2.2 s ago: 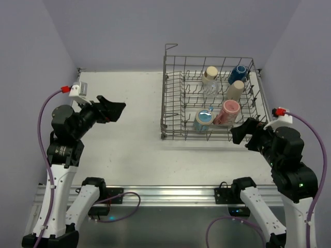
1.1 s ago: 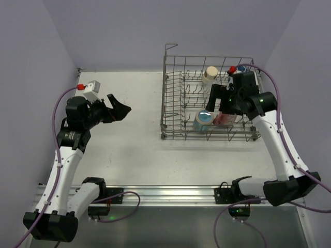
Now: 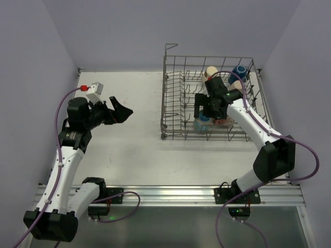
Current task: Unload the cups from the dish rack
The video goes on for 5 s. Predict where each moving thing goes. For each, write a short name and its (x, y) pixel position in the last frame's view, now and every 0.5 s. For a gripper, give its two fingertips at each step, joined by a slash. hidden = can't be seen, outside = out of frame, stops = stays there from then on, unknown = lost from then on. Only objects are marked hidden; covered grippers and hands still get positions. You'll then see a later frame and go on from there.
light blue patterned mug: (203, 120) (203, 120) (203, 120) (203, 120) (203, 120) (203, 120) (203, 114) (205, 109) (207, 100) (205, 96) (201, 90)
robot's left gripper: (118, 112)/(132, 111) (118, 112)/(132, 111) (118, 112)/(132, 111) (118, 112)/(132, 111) (118, 112)/(132, 111) (118, 112)/(132, 111) (120, 113)/(133, 112) (126, 105)/(136, 105) (148, 87)/(152, 91) (168, 88)/(170, 90) (182, 93)/(184, 94)
robot's right gripper: (196, 117)/(215, 118) (195, 118)/(213, 120) (194, 122)/(212, 123) (194, 120)/(212, 121) (195, 119)/(212, 121) (195, 119)/(212, 121) (195, 111)/(213, 112) (197, 105)/(215, 108) (204, 92)/(219, 99) (205, 90)/(214, 100) (202, 83)/(205, 93)

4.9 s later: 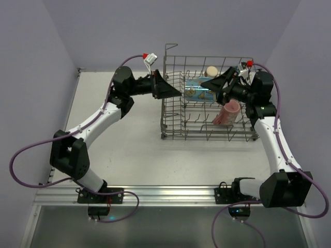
light blue patterned mug: (201, 90) (200, 89) (200, 90) (191, 90) (156, 71) (124, 78) (101, 99) (97, 98) (95, 97) stops
robot's left gripper: (180, 93)/(181, 93) (194, 92)/(194, 92) (198, 93)/(197, 93) (190, 91)/(189, 91) (157, 71)/(157, 71) (118, 76)/(120, 75) (108, 99)/(109, 98) (104, 96)/(106, 95) (102, 95)/(103, 95) (97, 95)/(107, 91) (92, 86)/(106, 79)
robot's right gripper: (202, 84)/(205, 94) (202, 84)/(203, 92) (201, 85)/(201, 94) (204, 82)/(206, 91) (212, 84)/(221, 93) (220, 94)/(235, 103) (221, 99)/(238, 106) (220, 99)/(238, 105) (219, 95)/(238, 101) (215, 89)/(233, 94) (205, 85)/(223, 88)

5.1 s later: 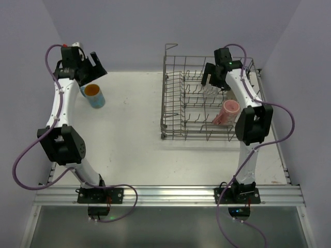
clear glass tumbler: (210, 89) (210, 89) (210, 89) (211, 83) (210, 77) (201, 82) (193, 80) (188, 79) (177, 78) (143, 77) (121, 88)
robot's left gripper: (92, 80)/(106, 73) (95, 71)/(109, 64) (101, 75)/(115, 68) (114, 74)/(128, 69) (140, 71)/(147, 69) (164, 77)/(165, 78) (175, 82)/(175, 83) (186, 80)/(185, 80) (185, 80)/(185, 80) (143, 62)/(144, 62) (125, 95)/(126, 95)
robot's right gripper: (205, 85)/(222, 89) (203, 84)/(220, 88) (205, 85)/(218, 88) (207, 82)/(218, 85) (211, 67)/(224, 72) (201, 76)/(208, 83) (196, 71)/(199, 79) (192, 71)/(194, 78) (191, 72)/(193, 81) (208, 75)/(223, 85) (222, 88)/(241, 96)

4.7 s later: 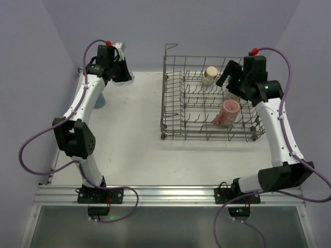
clear glass tumbler: (123, 78) (120, 95) (118, 96) stops
pink patterned mug: (228, 113) (228, 113) (228, 113) (228, 113) (228, 113) (228, 113) (228, 111) (229, 108) (229, 103) (223, 90) (219, 83)
robot's left gripper: (131, 79)/(131, 78) (123, 95)/(124, 95) (122, 99)/(122, 99) (119, 99)/(124, 99) (118, 99)/(127, 99) (116, 88)/(127, 87) (120, 82)/(133, 82) (123, 79)/(135, 79) (131, 71)/(144, 71) (156, 75)/(164, 73) (180, 84)/(181, 81)
robot's right gripper: (218, 82)/(236, 92) (223, 93)/(242, 100) (225, 98)/(245, 105) (224, 105)/(243, 111) (221, 104)/(239, 112) (220, 107)/(237, 115) (220, 111)/(235, 118) (220, 110)/(235, 118) (222, 100)/(239, 109) (217, 83)/(232, 95) (216, 82)/(227, 92)

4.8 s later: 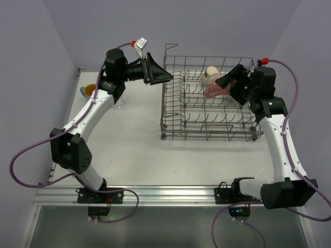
pink patterned mug: (221, 86) (217, 80) (213, 75) (211, 75) (211, 75) (212, 74) (213, 73) (213, 73) (213, 73) (210, 75) (206, 80)
robot's left gripper: (170, 79)/(173, 76) (185, 87)/(186, 83) (192, 92)/(193, 86) (197, 93)/(198, 85) (202, 88)/(202, 82) (203, 86)/(203, 82) (206, 85)/(205, 82) (208, 86)/(207, 81) (209, 86)/(208, 84) (204, 87)/(205, 85) (199, 90)/(199, 89)
robot's right gripper: (217, 81)/(230, 92) (215, 79)/(224, 89) (211, 73)/(217, 81) (208, 75)/(213, 79) (207, 77)/(212, 80) (208, 76)/(213, 79) (209, 75)/(214, 78) (209, 75)/(214, 78) (209, 75)/(214, 78) (206, 78)/(212, 81) (203, 83)/(209, 86)

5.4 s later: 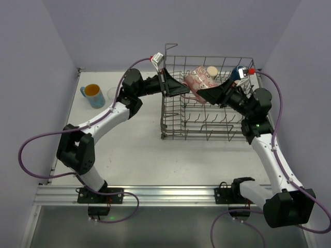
pink patterned mug: (201, 85) (203, 84) (206, 81) (205, 83) (205, 83) (206, 81) (206, 81) (206, 82) (204, 85) (203, 86) (202, 83)
robot's left gripper: (188, 88)/(189, 87) (191, 86)/(191, 85) (193, 86)/(194, 86) (192, 92)/(191, 93) (198, 92)/(197, 92) (200, 92)/(200, 91) (200, 91)/(200, 91) (199, 92)/(198, 92) (196, 95)/(195, 95) (195, 95)/(195, 94) (194, 89)/(193, 89)
robot's right gripper: (199, 90)/(206, 92) (201, 90)/(207, 92) (202, 89)/(209, 90) (203, 88)/(210, 90) (203, 88)/(210, 90) (204, 88)/(212, 89) (204, 88)/(212, 88) (202, 94)/(209, 88) (201, 98)/(207, 91) (202, 100)/(210, 95) (202, 103)/(210, 97)

